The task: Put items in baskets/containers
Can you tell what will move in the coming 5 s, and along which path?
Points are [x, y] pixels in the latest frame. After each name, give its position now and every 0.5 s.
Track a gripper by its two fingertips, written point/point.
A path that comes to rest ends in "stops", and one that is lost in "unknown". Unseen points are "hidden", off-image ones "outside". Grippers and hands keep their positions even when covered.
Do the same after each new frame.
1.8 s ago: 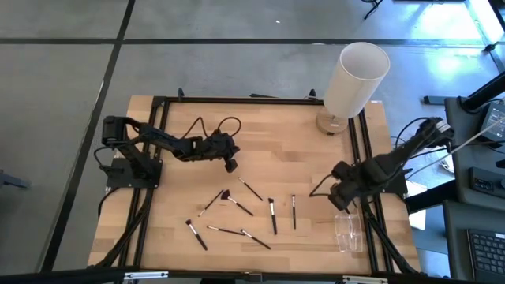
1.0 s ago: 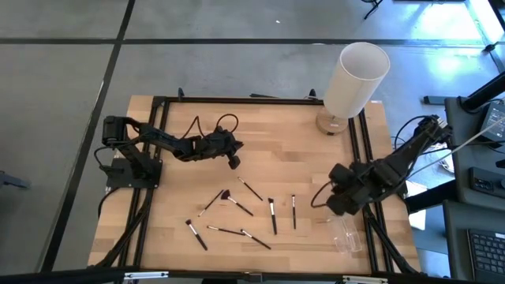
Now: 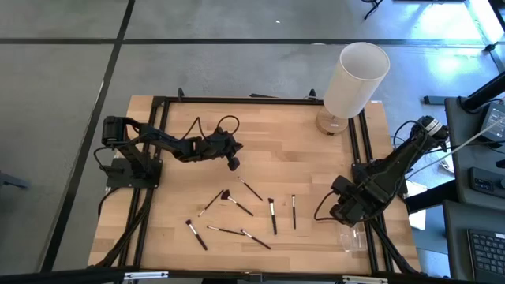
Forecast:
slim black makeup brush: [294, 211] [294, 211] [294, 211] [294, 211] hidden hidden hidden [301, 227] [303, 241] [305, 255] hidden
robot's right gripper: [342, 202]/[345, 198] [327, 188]/[332, 180] [294, 196]/[300, 191] [288, 206]/[293, 203] [292, 207]/[297, 205] [295, 205]/[296, 204] [294, 188]/[295, 188] [323, 192]/[323, 191] [301, 219]/[301, 217] [307, 269]/[306, 265] [313, 278]/[313, 278]

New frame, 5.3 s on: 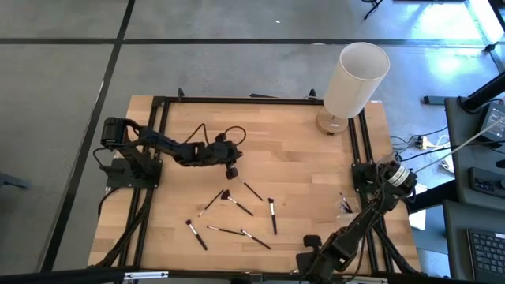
slim black makeup brush: [307, 270] hidden hidden hidden hidden [327, 215] [337, 198] hidden hidden hidden hidden
robot's right gripper: [309, 272]/[309, 271] [306, 272]/[305, 270] [304, 272]/[301, 264] [306, 271]/[303, 266] [303, 260]/[303, 259] [315, 220]/[316, 219] [333, 194]/[334, 193] [335, 199]/[336, 198] [337, 201]/[338, 199] [344, 202]/[346, 199] [337, 195]/[339, 193]

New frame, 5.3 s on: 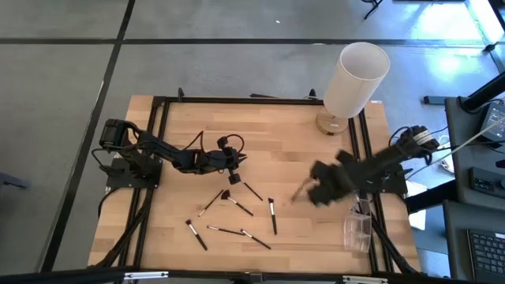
slim black makeup brush: hidden [325, 176] [325, 176] [325, 176] [325, 176] [325, 181] hidden [331, 185] [340, 188] [338, 181] [338, 179]
robot's left gripper: [246, 156]/[247, 157] [244, 162]/[244, 163] [244, 163]/[244, 165] [244, 163]/[245, 164] [245, 163]/[245, 164] [244, 163]/[245, 164] [244, 164]/[244, 165] [244, 163]/[244, 165] [244, 163]/[244, 165] [241, 165]/[241, 167] [243, 162]/[244, 163]
robot's right gripper: [327, 174]/[328, 172] [316, 164]/[316, 160] [318, 179]/[318, 172] [316, 177]/[317, 170] [318, 178]/[318, 175] [316, 180]/[317, 179] [311, 177]/[311, 177] [325, 176]/[326, 175] [341, 180]/[341, 180] [354, 182]/[354, 182] [336, 173]/[337, 173]

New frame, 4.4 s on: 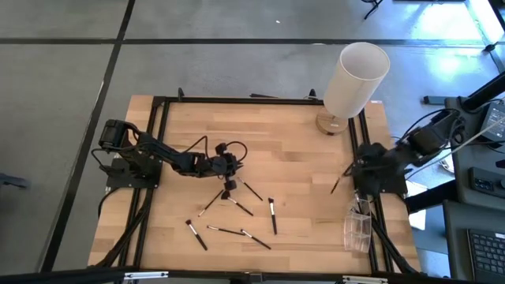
slim black makeup brush: [338, 181] [338, 179] [338, 177] [339, 175] [339, 175] [339, 175] [341, 175] [340, 176] [331, 176] [321, 176] [323, 194]
robot's right gripper: [352, 178]/[352, 178] [337, 176]/[338, 175] [338, 170]/[341, 169] [332, 159]/[337, 156] [334, 163]/[338, 160] [336, 166]/[340, 164] [337, 170]/[339, 169] [334, 173]/[335, 172] [333, 174]/[333, 173] [315, 169]/[315, 169] [316, 188]/[317, 188]

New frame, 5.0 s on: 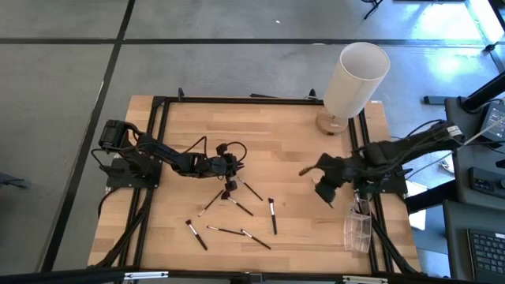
clear plastic organizer: [358, 226] [358, 226] [358, 226] [358, 226] [358, 226] [358, 226] [358, 226] [356, 226] [348, 221] [334, 211] [325, 205]
slim black makeup brush: [323, 194] hidden hidden hidden [364, 211] [362, 211] [361, 211] hidden hidden [327, 194] [320, 188]
thin black makeup brush: [358, 203] hidden hidden hidden hidden hidden hidden hidden hidden [328, 192] [322, 187]
robot's right gripper: [316, 188]/[317, 188] [344, 192]/[345, 191] [348, 194]/[349, 193] [350, 200]/[350, 199] [359, 211]/[360, 208] [360, 210]/[362, 206] [364, 217]/[365, 213] [359, 217]/[361, 214] [345, 214]/[345, 213] [322, 203]/[322, 202] [321, 204]/[321, 198]

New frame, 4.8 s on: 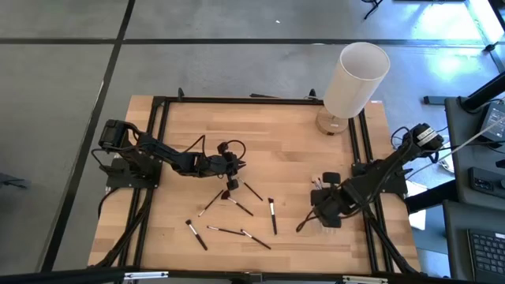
fine-tipped black makeup brush: [250, 189] [250, 189] [250, 189] [250, 189] [250, 189] [251, 188] [254, 185] [254, 185] hidden [302, 185] [316, 200]
robot's left gripper: [245, 163]/[246, 165] [245, 164]/[246, 165] [245, 164]/[246, 165] [245, 166]/[245, 167] [229, 147]/[230, 148] [220, 145]/[221, 146] [215, 144]/[216, 146] [214, 148]/[216, 149] stops
robot's right gripper: [322, 203]/[322, 200] [310, 200]/[312, 193] [274, 174]/[278, 169] [255, 180]/[259, 176] [242, 184]/[245, 179] [245, 184]/[248, 179] [249, 186]/[250, 185] [248, 177]/[249, 176] [271, 170]/[271, 169] [299, 181]/[300, 180] [313, 198]/[314, 197]

